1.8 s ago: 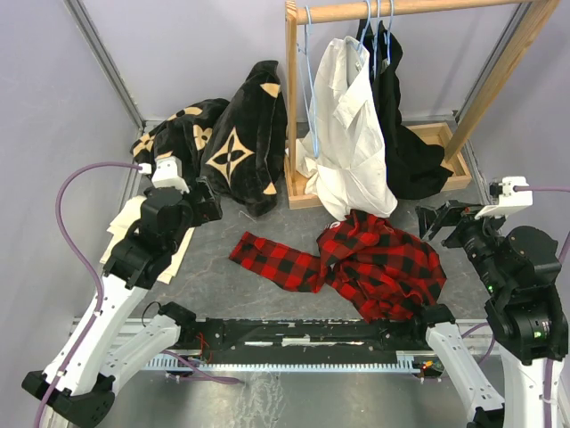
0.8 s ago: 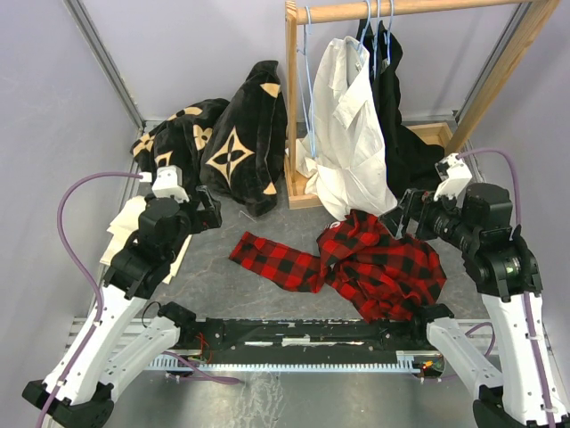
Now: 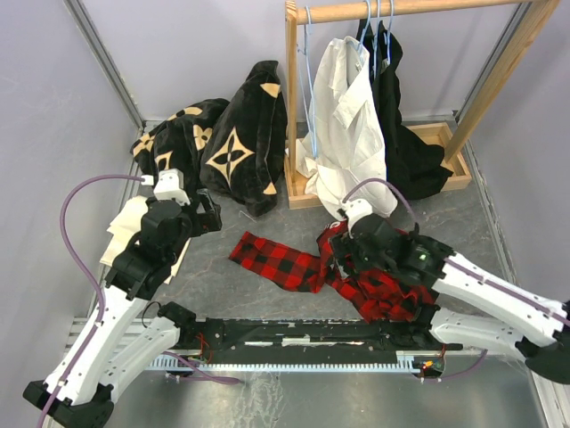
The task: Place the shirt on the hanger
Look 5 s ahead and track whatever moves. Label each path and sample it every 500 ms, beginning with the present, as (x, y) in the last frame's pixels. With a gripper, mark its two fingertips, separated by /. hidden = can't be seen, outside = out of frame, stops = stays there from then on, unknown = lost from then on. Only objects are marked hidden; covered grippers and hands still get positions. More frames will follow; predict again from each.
red and black plaid shirt: (361, 266) (359, 267) (354, 270) (348, 272) (322, 279) (319, 280) (319, 280) (319, 279) (311, 273) (292, 263) (278, 258)
robot's left gripper: (185, 210)/(217, 206) (186, 212)/(218, 208) (185, 217)/(217, 212) (185, 217)/(217, 213) (185, 217)/(217, 213) (200, 221)/(230, 216) (246, 238)/(270, 238) (279, 254)/(295, 257) (274, 247)/(274, 247) (234, 213)/(234, 213) (235, 215)/(235, 215)
robot's right gripper: (336, 262)/(362, 248) (331, 254)/(361, 242) (339, 254)/(341, 253) (313, 233)/(313, 233) (294, 236)/(300, 231) (326, 248)/(352, 235) (322, 250)/(348, 239) (339, 252)/(367, 246) (341, 255)/(368, 248) (324, 260)/(348, 249) (305, 259)/(327, 246)

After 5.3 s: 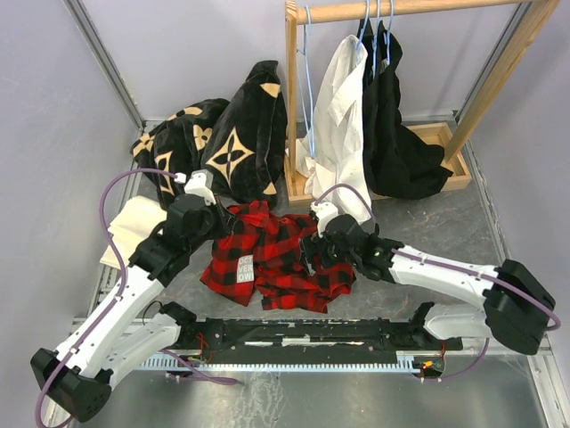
red and black plaid shirt: (278, 258) (280, 258) (289, 251) (292, 261) (289, 278) (289, 278) (290, 273) (296, 258) (301, 232) (309, 270) (313, 282)
robot's left gripper: (235, 216)/(235, 216) (244, 221)/(244, 221) (250, 220)/(250, 220) (225, 223)/(243, 226) (221, 220)/(247, 218) (230, 233)/(255, 230) (234, 247)/(257, 244) (249, 243)/(249, 243) (250, 187)/(250, 187) (228, 226)/(243, 228) (232, 231)/(252, 227)
robot's right gripper: (301, 261)/(323, 248) (298, 254)/(311, 247) (326, 227)/(326, 227) (323, 262)/(330, 255) (333, 241)/(359, 230) (317, 238)/(341, 233) (309, 263)/(331, 257) (332, 246)/(332, 246) (353, 205)/(353, 205) (348, 257)/(360, 249) (355, 247)/(383, 242)

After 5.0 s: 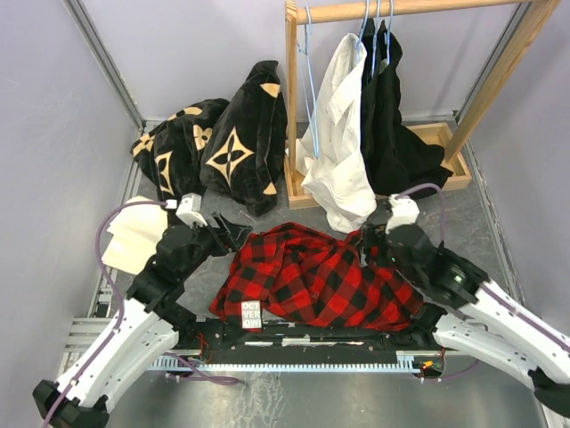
red and black plaid shirt: (313, 282) (313, 282) (307, 280) (320, 277) (349, 272) (341, 273) (325, 278) (323, 281) (323, 282) (323, 282) (305, 287)
robot's right gripper: (356, 246)/(384, 242) (347, 259)/(374, 254) (329, 261)/(329, 261) (351, 228)/(351, 228) (402, 207)/(402, 207) (333, 217)/(333, 217) (288, 247)/(301, 228) (334, 245)/(358, 223) (358, 242)/(385, 225) (343, 268)/(365, 253) (267, 281)/(284, 263)

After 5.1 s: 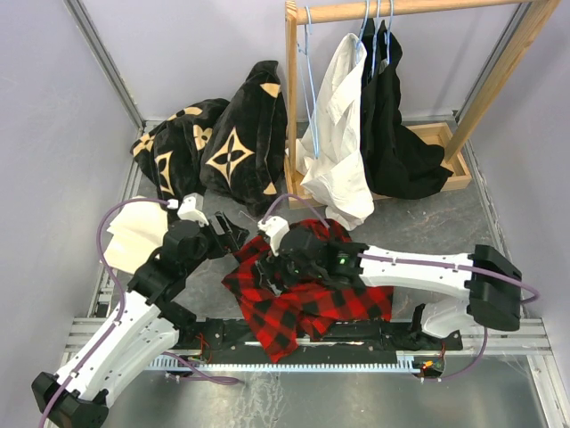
red and black plaid shirt: (303, 287) (303, 289) (303, 289) (305, 285) (305, 285) (305, 285) (297, 285) (288, 285) stops
robot's left gripper: (223, 236)/(246, 231) (221, 234)/(244, 228) (228, 236)/(251, 231) (229, 236)/(252, 231) (261, 242)/(286, 246) (295, 240)/(325, 247) (302, 249)/(307, 250) (253, 247)/(253, 247) (260, 260)/(260, 260) (257, 264)/(257, 264) (263, 259)/(263, 259)
robot's right gripper: (262, 282)/(279, 264) (283, 257)/(306, 234) (310, 265)/(335, 247) (330, 256)/(355, 243) (352, 249)/(379, 248) (358, 252)/(384, 253) (358, 255)/(384, 256) (333, 257)/(354, 254) (307, 248)/(325, 247) (285, 239)/(297, 237) (299, 246)/(299, 246)

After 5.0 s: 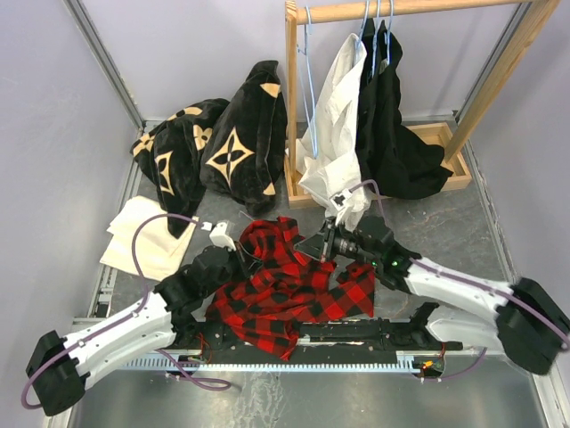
red and black plaid shirt: (283, 287) (300, 261) (317, 234) (312, 250) (298, 255) (296, 258) (296, 258) (296, 258) (300, 256) stops
robot's left gripper: (261, 261)/(261, 261) (297, 226)/(297, 226) (315, 174)/(315, 174) (239, 224)/(255, 221) (186, 222)/(212, 211) (198, 229)/(224, 221) (201, 230)/(227, 222) (201, 230)/(226, 223) (200, 231)/(225, 223) (205, 226)/(230, 220) (225, 223)/(252, 221)
robot's right gripper: (296, 244)/(296, 244) (319, 231)/(319, 231) (319, 187)/(319, 187) (261, 243)/(261, 243) (221, 258)/(232, 243) (258, 254)/(274, 227) (286, 288)/(291, 259) (274, 271)/(279, 246) (256, 226)/(256, 226) (268, 200)/(268, 200) (270, 206)/(270, 206)

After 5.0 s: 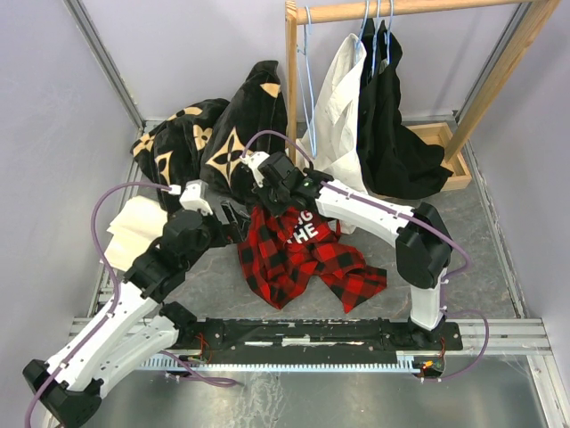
red and black plaid shirt: (303, 254) (303, 254) (305, 254) (305, 254) (305, 254) (305, 253) (305, 253) (303, 252) (290, 241) (247, 202) (257, 188)
robot's left gripper: (223, 222)/(250, 220) (248, 241)/(278, 242) (224, 245)/(246, 241) (227, 249)/(244, 245) (231, 255)/(250, 252) (225, 255)/(241, 252) (239, 258)/(253, 255) (248, 250)/(248, 250) (222, 206)/(222, 206) (191, 128)/(191, 128) (195, 97)/(195, 97)
robot's right gripper: (270, 206)/(270, 206) (268, 208)/(268, 208) (271, 210)/(271, 210) (272, 210)/(272, 210) (272, 210)/(272, 210) (283, 205)/(283, 205) (285, 208)/(285, 208) (282, 214)/(282, 214) (270, 193)/(270, 193) (271, 128)/(271, 128) (282, 97)/(282, 97)

